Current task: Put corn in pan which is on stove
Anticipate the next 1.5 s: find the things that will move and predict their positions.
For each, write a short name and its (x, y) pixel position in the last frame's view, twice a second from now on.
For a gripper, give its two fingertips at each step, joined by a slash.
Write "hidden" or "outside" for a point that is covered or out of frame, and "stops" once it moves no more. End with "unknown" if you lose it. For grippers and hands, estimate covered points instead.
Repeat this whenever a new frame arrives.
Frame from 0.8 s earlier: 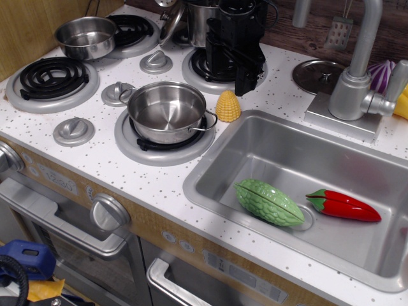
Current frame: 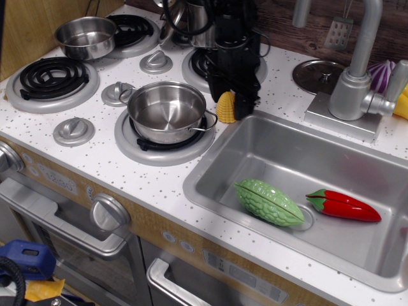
yellow toy corn: (228, 107) (230, 80) (223, 64) (206, 62)
black gripper: (218, 102)/(240, 119) (220, 76)/(239, 90) (212, 60)/(230, 72) (196, 57)/(214, 70)

